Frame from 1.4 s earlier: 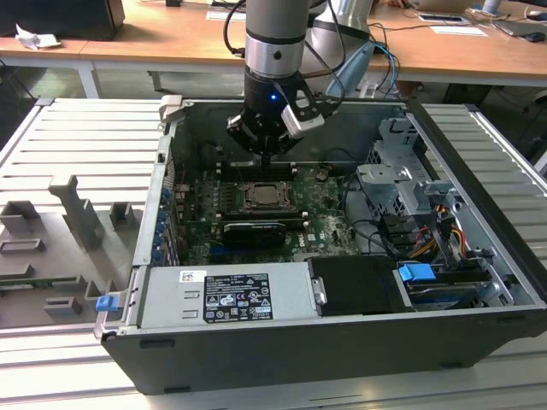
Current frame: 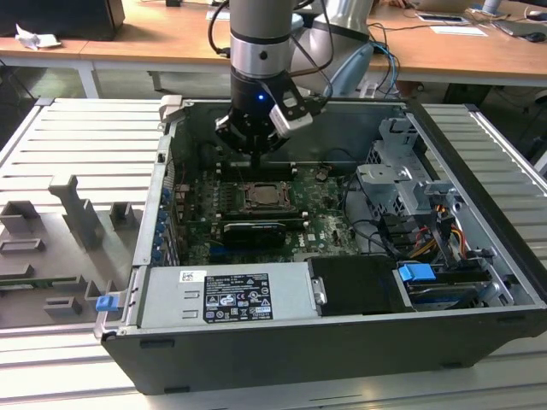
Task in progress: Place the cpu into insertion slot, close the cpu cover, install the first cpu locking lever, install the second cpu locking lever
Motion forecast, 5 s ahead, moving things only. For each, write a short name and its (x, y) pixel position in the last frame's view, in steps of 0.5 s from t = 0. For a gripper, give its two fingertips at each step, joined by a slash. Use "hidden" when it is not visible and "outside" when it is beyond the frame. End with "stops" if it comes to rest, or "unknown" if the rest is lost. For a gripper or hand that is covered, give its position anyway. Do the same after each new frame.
gripper: (255, 171)/(255, 171) (249, 168)/(249, 168) (242, 169)/(242, 169) (235, 169)/(235, 169) (229, 170)/(229, 170) (227, 167)/(227, 167) (227, 164)/(227, 164) (232, 164)/(231, 164) (234, 164)/(234, 164) stops

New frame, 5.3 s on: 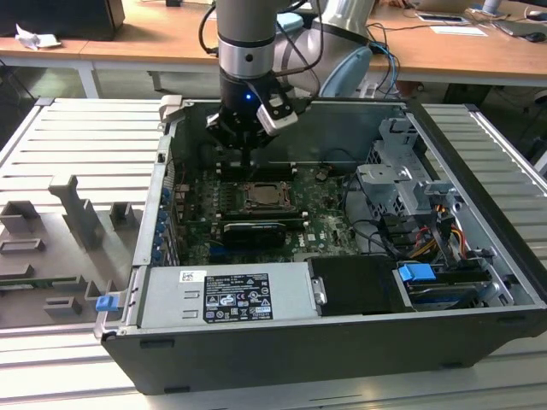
first metal CPU locking lever: (252, 173) (256, 173) (258, 173) (258, 173) (259, 174) (259, 174) (259, 174) (260, 174) (260, 174) stops
gripper: (243, 165)/(243, 165) (254, 166)/(254, 166) (255, 164)/(254, 164) (255, 165)/(254, 165) (257, 167)/(257, 167) (259, 168)/(259, 168) (261, 168)/(260, 168) (263, 168)/(263, 168) (264, 168)/(263, 168) (266, 169)/(266, 169) (270, 171)/(270, 172)

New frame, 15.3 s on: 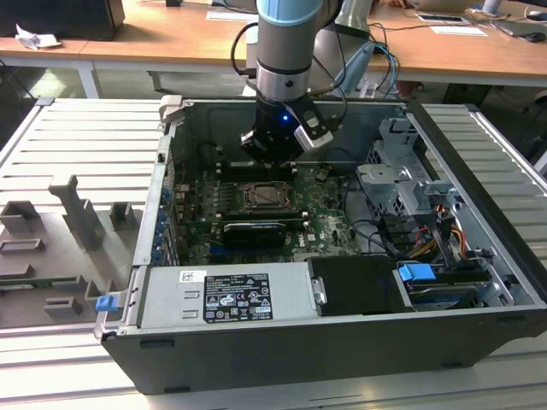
gripper: (274, 176)/(274, 177) (275, 178)/(274, 178) (275, 179)/(275, 179) (275, 181)/(275, 181) (276, 179)/(275, 179) (276, 171)/(276, 171) (278, 182)/(278, 182) (277, 184)/(277, 184) (277, 187)/(277, 187) (278, 192)/(278, 192) (278, 197)/(278, 197)

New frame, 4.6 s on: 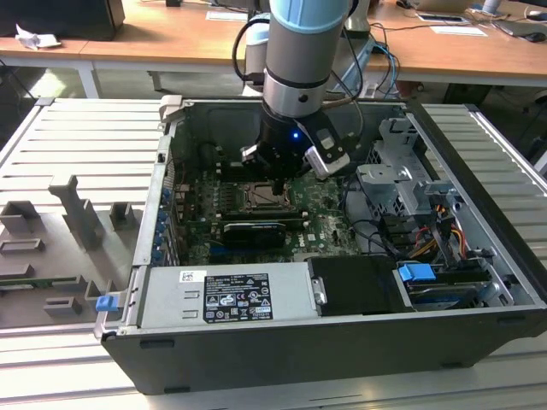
gripper: (278, 192)/(278, 192) (278, 197)/(278, 197) (270, 199)/(270, 199) (259, 202)/(259, 202) (256, 207)/(256, 207) (254, 203)/(254, 203) (254, 202)/(253, 202) (253, 204)/(253, 204) (251, 206)/(251, 206) (249, 210)/(249, 210) (248, 213)/(248, 213)

